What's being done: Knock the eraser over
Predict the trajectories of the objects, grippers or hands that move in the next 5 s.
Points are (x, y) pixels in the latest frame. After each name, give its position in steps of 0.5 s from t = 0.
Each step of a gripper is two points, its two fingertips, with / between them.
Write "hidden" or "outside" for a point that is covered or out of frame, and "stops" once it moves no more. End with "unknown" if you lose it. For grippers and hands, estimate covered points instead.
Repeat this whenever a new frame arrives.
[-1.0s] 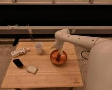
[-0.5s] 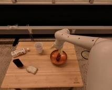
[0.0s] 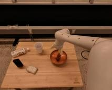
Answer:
black eraser with orange label: (18, 63) (18, 63) (18, 63) (18, 63) (18, 63) (18, 63) (18, 63) (18, 63) (18, 63) (18, 64) (19, 71)
robot's right gripper: (60, 55)/(50, 50) (60, 55)/(50, 50) (60, 55)/(50, 50) (60, 55)/(50, 49) (55, 53)/(45, 49) (47, 54)/(34, 51) (38, 54)/(24, 53) (32, 52)/(19, 53) (29, 57)/(16, 59) (29, 58)/(16, 61) (32, 60)/(19, 64)

